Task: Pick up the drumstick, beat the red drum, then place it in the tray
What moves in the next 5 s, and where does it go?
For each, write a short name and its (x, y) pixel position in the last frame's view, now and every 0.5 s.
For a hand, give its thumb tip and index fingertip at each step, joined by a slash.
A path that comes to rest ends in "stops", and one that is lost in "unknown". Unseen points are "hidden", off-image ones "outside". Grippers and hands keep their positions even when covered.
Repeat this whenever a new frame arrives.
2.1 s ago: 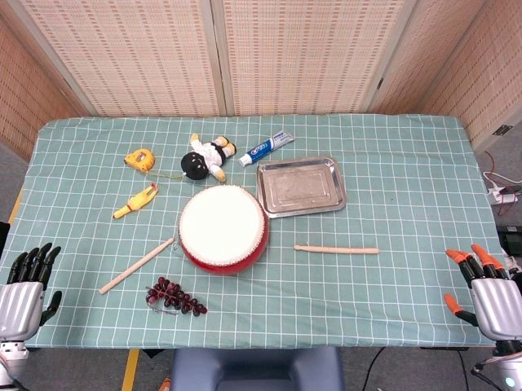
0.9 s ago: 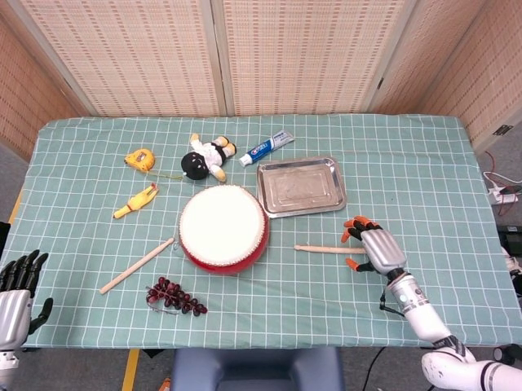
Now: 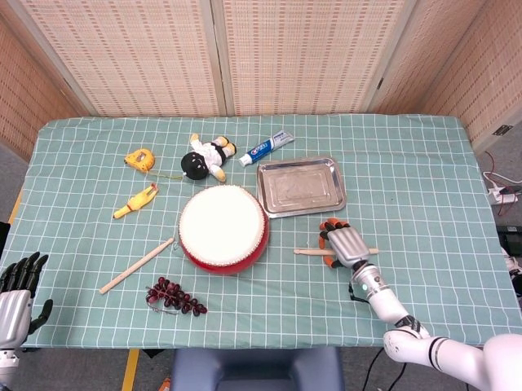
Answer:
wooden drumstick: (336, 252) (334, 247) (325, 234) (331, 219) (337, 220) (338, 231) (328, 247) (333, 243) (335, 237) (329, 226) (303, 212)
right robot hand with orange fingertips: (325, 257)/(321, 247) (323, 253)/(321, 243) (318, 235)/(319, 223) (328, 220)/(325, 212) (328, 222)/(319, 217) (318, 235)/(309, 229) (305, 244)/(305, 239) (306, 241)/(314, 243) (312, 229)/(320, 240) (313, 217)/(317, 228) (299, 200)/(302, 209)

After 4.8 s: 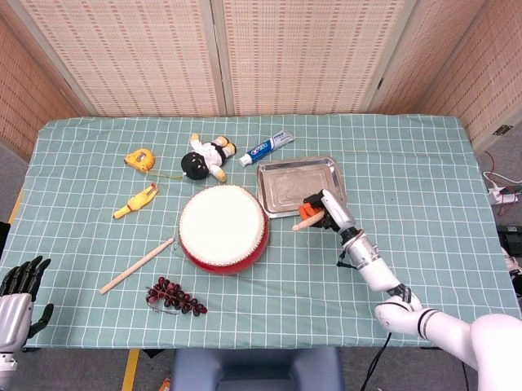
wooden drumstick: (317, 217) (287, 205) (276, 194) (271, 193) (265, 195) (270, 199) (272, 202) (268, 197) (270, 200) (271, 200) (276, 201)
right robot hand with orange fingertips: (307, 207)/(311, 217) (289, 193)/(292, 201) (282, 190)/(284, 199) (278, 192)/(281, 201) (274, 192)/(277, 201) (277, 196)/(281, 206) (279, 200)/(282, 209) (275, 195)/(279, 204) (277, 198)/(281, 207) (279, 198)/(283, 207) (282, 199)/(286, 208)

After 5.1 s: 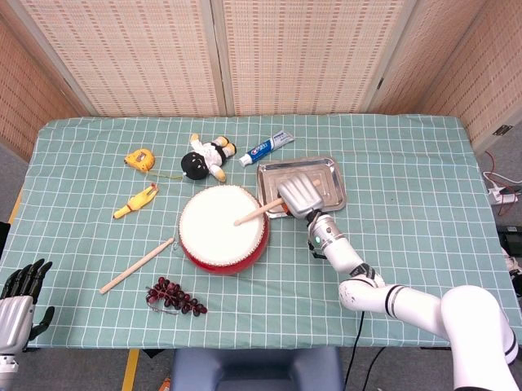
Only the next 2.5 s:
wooden drumstick: (277, 202) (318, 182) (320, 188) (306, 187) (301, 186) (301, 185)
right robot hand with orange fingertips: (284, 200)/(287, 209) (319, 187)/(326, 191) (321, 195)/(328, 196) (308, 199)/(312, 183) (311, 197)/(312, 163) (323, 195)/(321, 160)

